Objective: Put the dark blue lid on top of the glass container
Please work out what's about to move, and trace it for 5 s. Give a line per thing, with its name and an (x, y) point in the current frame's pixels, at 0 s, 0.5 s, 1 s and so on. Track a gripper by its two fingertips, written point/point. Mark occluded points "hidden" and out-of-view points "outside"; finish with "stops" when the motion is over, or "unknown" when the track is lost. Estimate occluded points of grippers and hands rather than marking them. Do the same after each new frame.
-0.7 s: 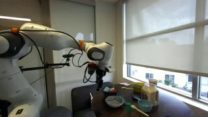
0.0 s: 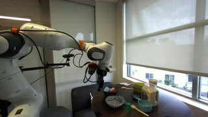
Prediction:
gripper: (99, 91)/(99, 84) (107, 107)/(110, 97) (109, 115)/(114, 103) outside/(150, 114) outside outside/(168, 112) outside outside outside outside outside

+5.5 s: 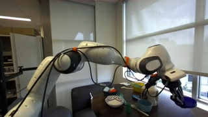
dark blue lid: (186, 103) (166, 77) (155, 78) (148, 81) (149, 82) (152, 84) (150, 82) (149, 82) stops
gripper: (184, 108)/(184, 108) (168, 80)/(168, 80) (151, 81)/(151, 81) (150, 84)/(150, 84) (151, 85)/(151, 85) (156, 87)/(156, 86) (153, 85)/(153, 84) (151, 86)/(151, 85) stops

